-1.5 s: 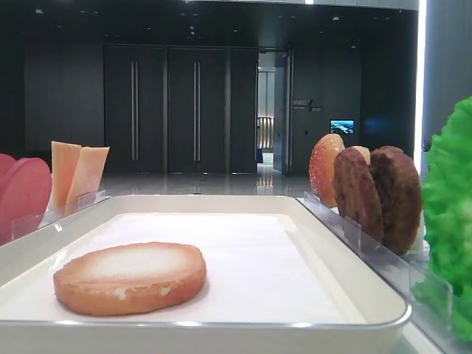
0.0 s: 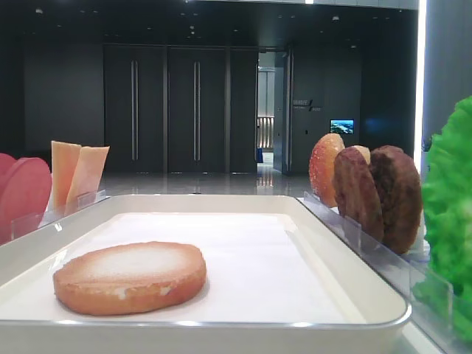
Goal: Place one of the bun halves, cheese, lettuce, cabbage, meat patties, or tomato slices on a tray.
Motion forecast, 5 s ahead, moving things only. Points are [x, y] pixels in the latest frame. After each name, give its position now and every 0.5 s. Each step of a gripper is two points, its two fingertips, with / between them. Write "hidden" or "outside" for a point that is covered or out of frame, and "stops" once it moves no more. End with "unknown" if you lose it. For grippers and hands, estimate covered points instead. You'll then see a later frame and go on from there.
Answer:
green lettuce leaf: [463, 202] [463, 202] [463, 202] [463, 202] [463, 202] [463, 202] [463, 202] [463, 201] [463, 195] [452, 136] [325, 54]
black robot gripper: outside outside outside [446, 48]/[471, 48] [444, 73]/[471, 73] [452, 100]/[471, 100] [467, 116]/[471, 116] [470, 118]/[471, 118] [471, 112]/[471, 112] [471, 40]/[471, 41] outside

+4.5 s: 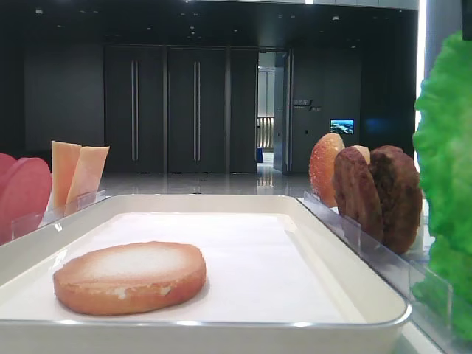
green lettuce leaf: [457, 140] [332, 54] [157, 67] [51, 115] [47, 158] [70, 187] [80, 212] [107, 223] [122, 227] [132, 254] [133, 260]
black robot gripper: [471, 40]/[471, 41] outside outside [60, 46]/[74, 60] [78, 68]/[92, 80] [100, 100]/[115, 111] [108, 127]/[125, 135] [150, 150]/[166, 158] [167, 160]/[185, 166] [158, 160]/[202, 179] [163, 157]/[236, 186]

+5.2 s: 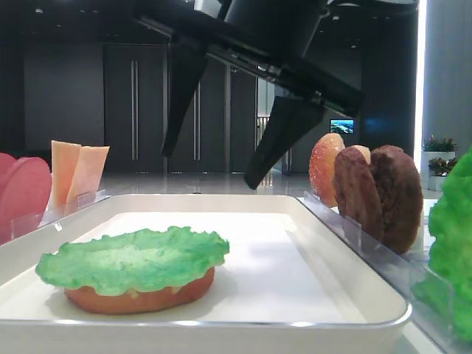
black robot gripper: [166, 156]/[251, 187] [215, 79]/[297, 103] [317, 48]/[396, 58] outside outside outside outside outside outside outside outside

